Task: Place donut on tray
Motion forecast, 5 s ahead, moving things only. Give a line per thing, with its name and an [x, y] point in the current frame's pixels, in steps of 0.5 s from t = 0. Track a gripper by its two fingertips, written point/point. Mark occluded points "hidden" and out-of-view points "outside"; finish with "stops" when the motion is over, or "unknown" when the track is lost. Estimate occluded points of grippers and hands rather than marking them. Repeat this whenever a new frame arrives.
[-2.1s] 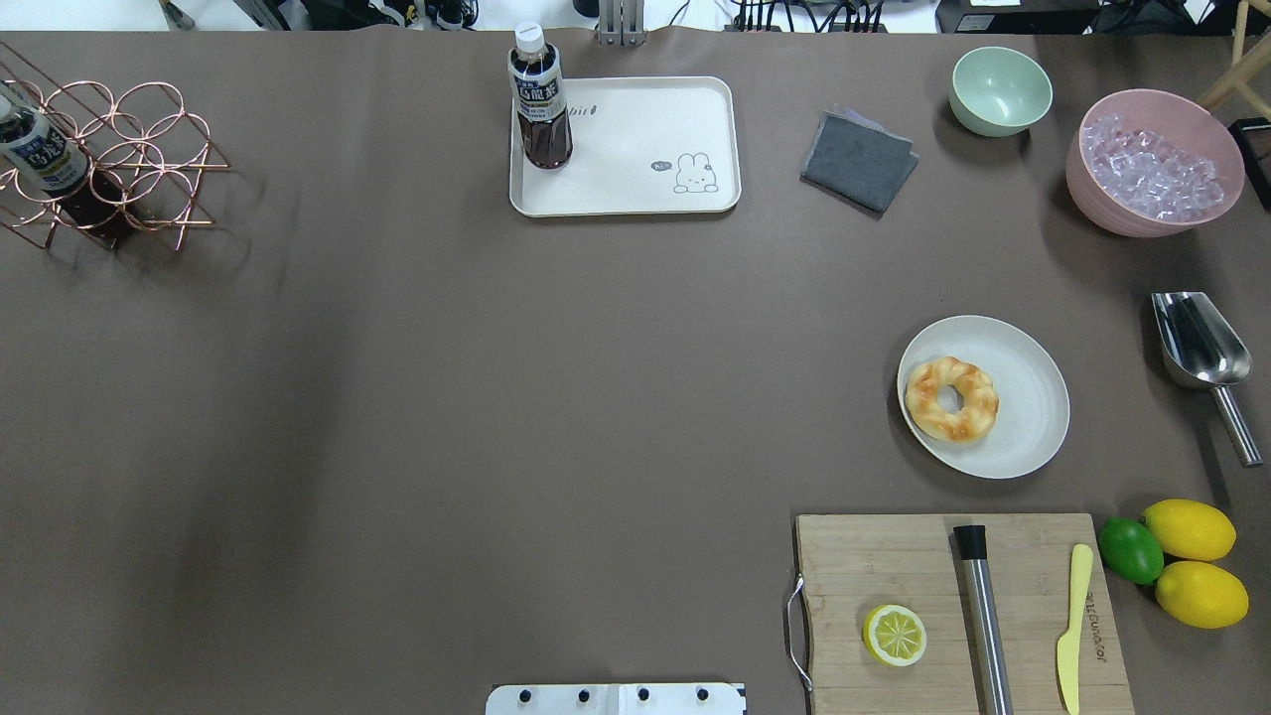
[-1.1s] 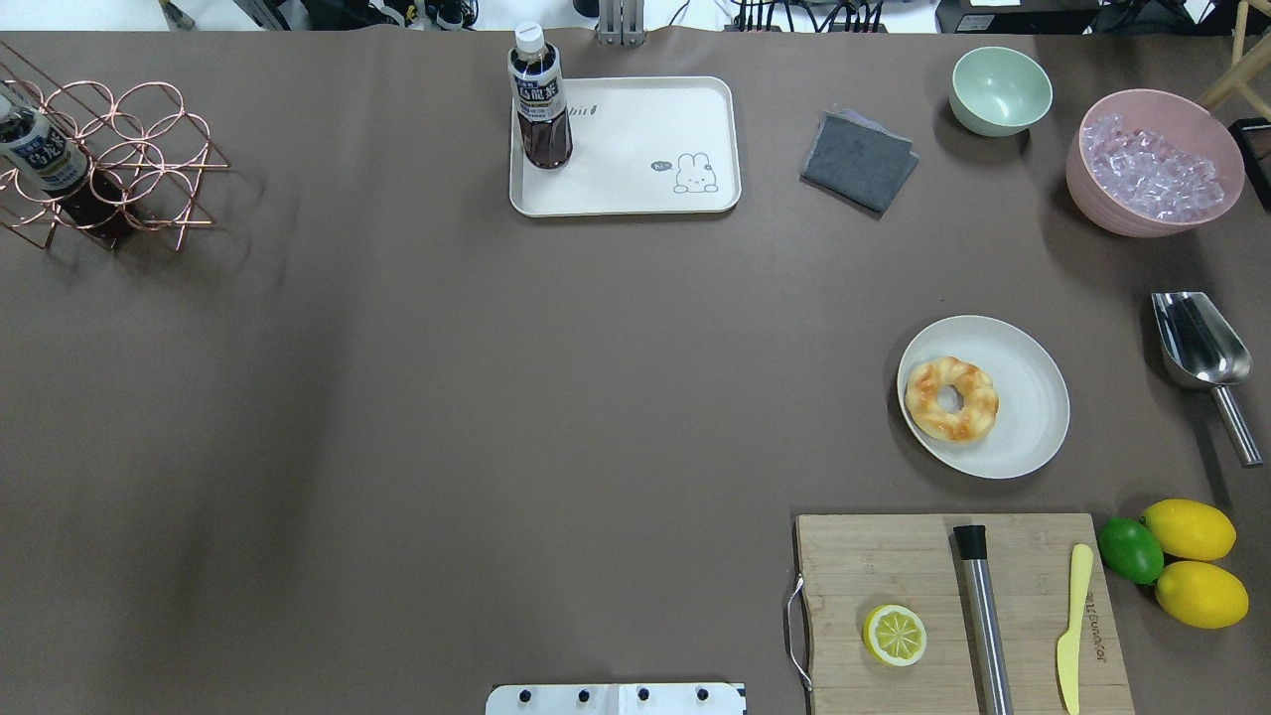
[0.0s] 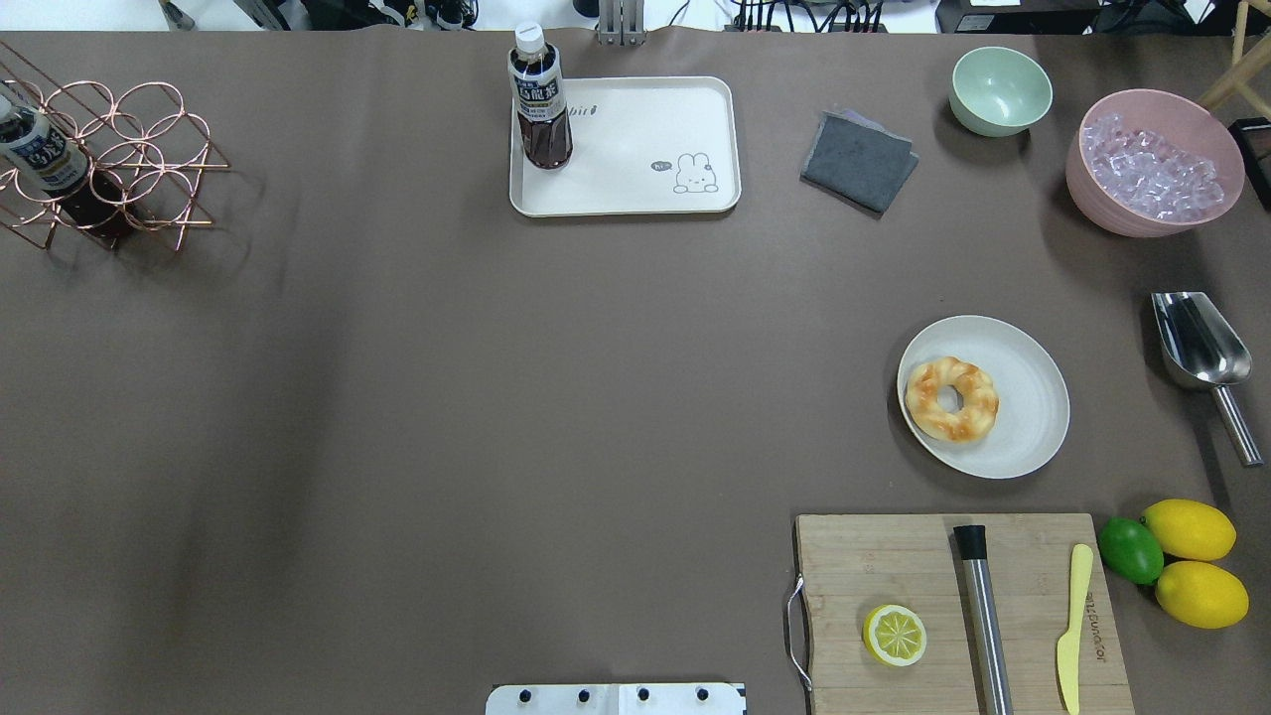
white round plate: [983, 397] [983, 397] [983, 397] [983, 397] [983, 397] [983, 397] [983, 397] [983, 397] [983, 397] [970, 394] [956, 373]
golden donut: [951, 399] [951, 399] [951, 399] [951, 399] [951, 399] [951, 399] [951, 399] [951, 399] [951, 399] [937, 392] [922, 368]
black robot gripper: outside outside outside outside [1184, 308]/[1193, 312] [1088, 339]/[1100, 341] [1044, 359]/[1055, 361] [1026, 368]/[1038, 372] [1025, 377]/[1035, 381] [1032, 382]/[1039, 386] [1030, 367]/[1036, 371]

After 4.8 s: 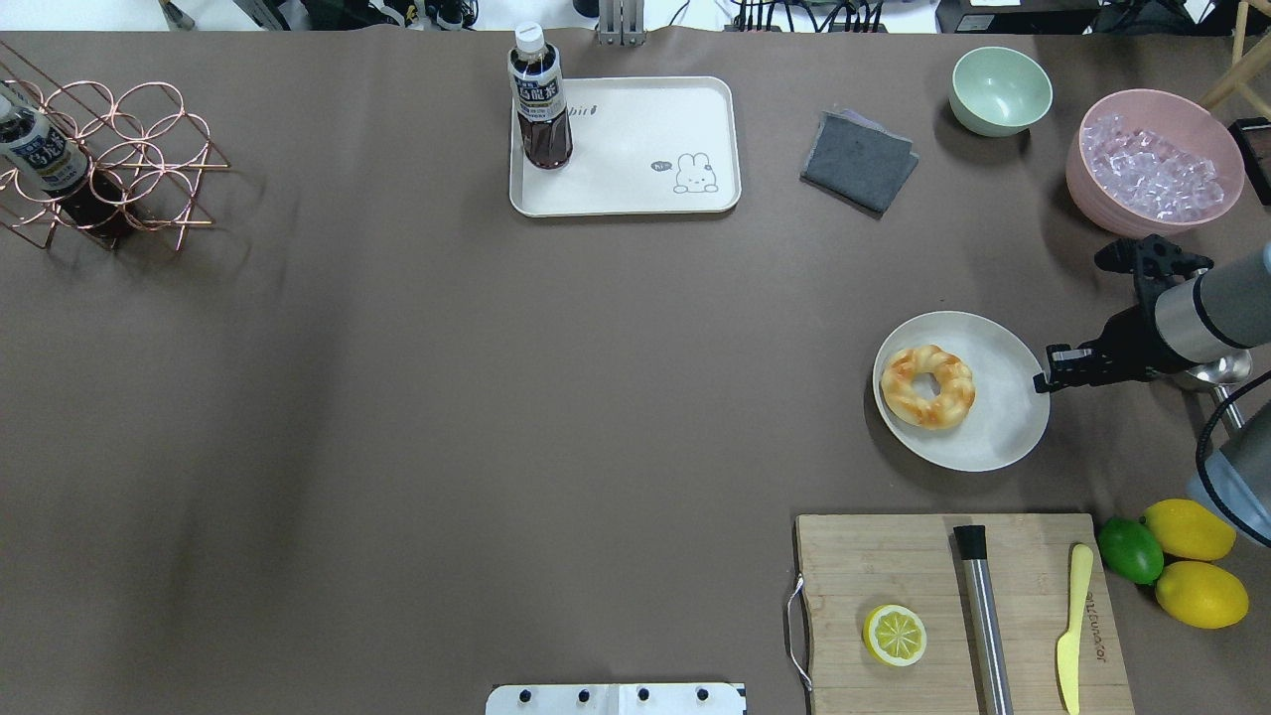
white round plate: [961, 391] [946, 351] [899, 290] [789, 185] [709, 128] [672, 121] [660, 125] stops
golden donut: [927, 387] [912, 345] [865, 284] [758, 182] [682, 127] [648, 119] [639, 122] stops
black robot gripper: [1035, 383]/[1041, 387] [1020, 347]/[1026, 351] [974, 290]/[980, 294] [864, 185]/[867, 192] [783, 128]/[785, 136] [743, 121]/[745, 129] [723, 116]/[728, 120] [704, 100]/[716, 97] [753, 96]/[768, 87] [852, 122]/[867, 110] [1088, 252]/[1098, 242]

